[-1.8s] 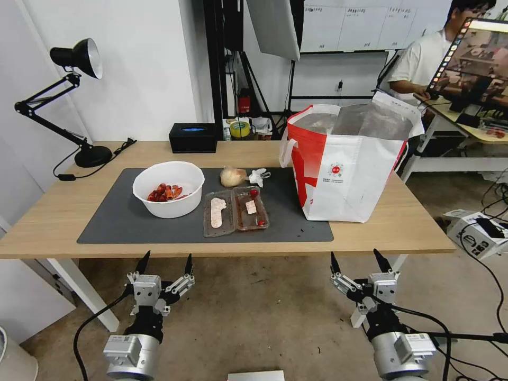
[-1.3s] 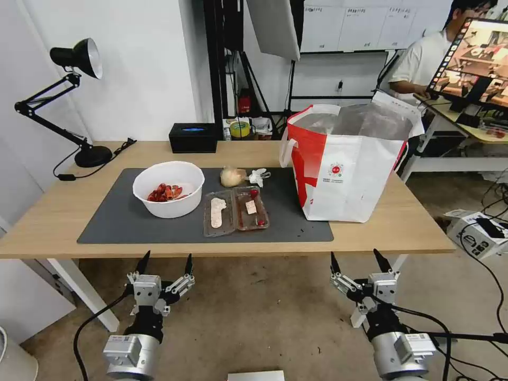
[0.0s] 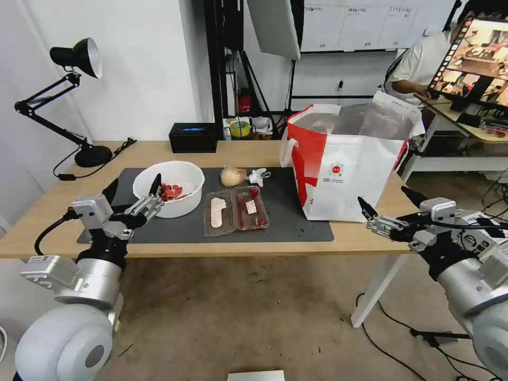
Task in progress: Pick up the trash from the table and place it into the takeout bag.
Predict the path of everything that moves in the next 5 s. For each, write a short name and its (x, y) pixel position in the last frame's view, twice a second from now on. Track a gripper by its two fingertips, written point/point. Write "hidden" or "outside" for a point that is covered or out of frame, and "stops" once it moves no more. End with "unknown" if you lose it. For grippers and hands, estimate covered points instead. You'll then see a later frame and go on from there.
clear plastic clamshell box: (237, 211) (237, 211) (237, 211) (237, 211) (237, 211) (237, 210) (237, 210) (237, 209) (249, 207) stops
robot's left gripper: (116, 183)/(160, 176) (154, 206)/(187, 195) (152, 210)/(186, 199) (164, 217)/(195, 204) (230, 236)/(245, 209) (231, 232)/(247, 208) (227, 238)/(243, 214) (227, 231)/(241, 207) (221, 211)/(235, 187) (251, 193)/(276, 207) (252, 202)/(259, 207)
robot's right gripper: (404, 190)/(360, 200) (378, 203)/(340, 210) (378, 204)/(340, 212) (379, 205)/(341, 212) (379, 210)/(341, 217) (381, 212)/(343, 218) (381, 213)/(344, 218) (379, 215)/(342, 221) (377, 216)/(340, 222) (382, 215)/(345, 220) (369, 207)/(339, 206)

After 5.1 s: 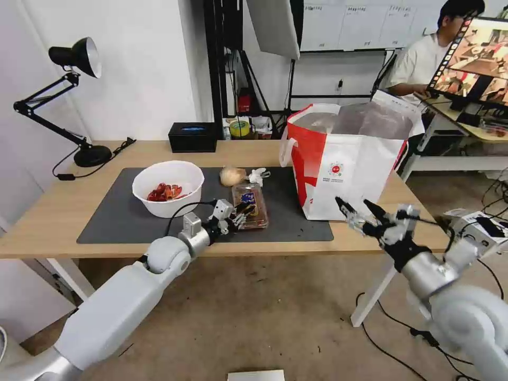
clear plastic clamshell box: (250, 206) (250, 206) (250, 206) (249, 206) (249, 206) (249, 206) (249, 206) (249, 195) (265, 145) (339, 101) (354, 100)
robot's left gripper: (251, 203)/(256, 207) (247, 210)/(247, 211) (246, 213)/(246, 213) (245, 212)/(245, 212) (245, 211)/(245, 211) (245, 209)/(245, 209) (243, 207)/(243, 207) (217, 201)/(218, 201) (182, 213)/(194, 217) (175, 218)/(203, 227) (181, 217)/(211, 228)
robot's right gripper: (366, 204)/(338, 202) (308, 209)/(289, 197) (284, 203)/(264, 189) (270, 205)/(248, 191) (262, 208)/(240, 192) (255, 211)/(238, 198) (256, 209)/(250, 205) (254, 200)/(254, 200) (271, 119)/(271, 119) (382, 65)/(381, 65) (362, 100)/(361, 100)

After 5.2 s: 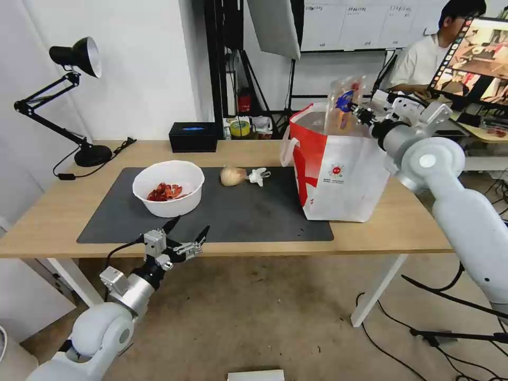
crumpled white tissue: (256, 176) (256, 176) (256, 176) (256, 176) (256, 176) (256, 176) (256, 176) (256, 176) (257, 176) (253, 170) (245, 161)
robot's left gripper: (179, 218)/(209, 228) (178, 215)/(209, 226) (156, 222)/(188, 233) (153, 240)/(185, 249) (151, 236)/(184, 245) (143, 233)/(177, 240) stops
robot's right gripper: (355, 109)/(350, 105) (364, 109)/(347, 94) (326, 159)/(298, 169) (338, 228)/(306, 242) (308, 217)/(279, 230) (264, 174)/(237, 183) (277, 166)/(251, 169) (271, 175)/(245, 177) (270, 178)/(251, 179) (261, 180)/(256, 180) (250, 175)/(250, 175)

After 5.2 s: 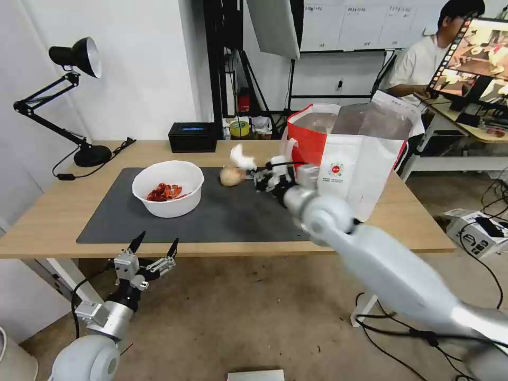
crumpled white tissue: (242, 158) (336, 60) (357, 83) hidden hidden hidden hidden hidden hidden hidden hidden
robot's left gripper: (143, 234)/(178, 240) (153, 234)/(187, 241) (155, 235)/(189, 242) (154, 236)/(188, 243) (154, 234)/(189, 240) (149, 233)/(184, 238) (152, 235)/(187, 241) (149, 237)/(185, 242) (148, 236)/(184, 241) (140, 235)/(177, 240) (137, 239)/(173, 243)
robot's right gripper: (248, 170)/(248, 170) (339, 79)/(338, 79) (359, 95)/(358, 95) (372, 102)/(350, 106) (361, 103)/(327, 103) (342, 180)/(308, 189) (355, 241)/(321, 247) (356, 240)/(321, 245) (331, 219)/(300, 227) (275, 167)/(247, 174) (247, 160)/(221, 165)

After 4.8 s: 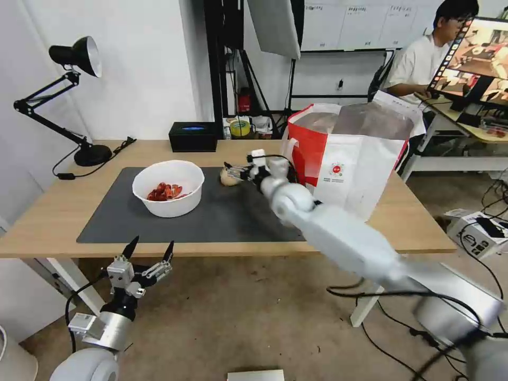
plastic-wrapped beige bun: (233, 176) (232, 176) (231, 176) (235, 171) (248, 158) (261, 146) (344, 86) (364, 108) hidden hidden hidden
robot's left gripper: (137, 239)/(173, 243) (136, 239)/(172, 243) (136, 239)/(172, 243) (133, 240)/(170, 244) (131, 242)/(169, 246) (135, 241)/(173, 245) (145, 241)/(182, 246) stops
robot's right gripper: (250, 159)/(224, 164) (244, 168)/(219, 173) (240, 173)/(216, 180) (239, 176)/(222, 181) (234, 173)/(229, 174) (260, 153)/(259, 153) (344, 90)/(342, 90) (369, 110)/(361, 110) (384, 119)/(356, 122) (374, 114)/(339, 116) (359, 206)/(324, 214)

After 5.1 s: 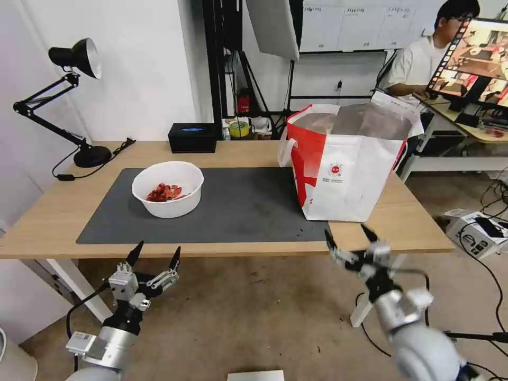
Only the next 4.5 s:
white bowl with red scraps: (168, 189) (168, 189) (168, 189) (168, 189) (168, 189) (168, 189) (168, 189) (172, 190) (180, 190) (219, 144)
robot's left gripper: (141, 244)/(180, 249) (142, 243)/(180, 248) (109, 176)/(146, 174) (106, 181)/(138, 173) (120, 191)/(150, 184) (121, 196)/(151, 190) (135, 197)/(149, 193) (145, 197)/(146, 197) (151, 191)/(151, 191) (185, 143)/(185, 143)
robot's right gripper: (361, 222)/(325, 228) (360, 249)/(325, 254) stops

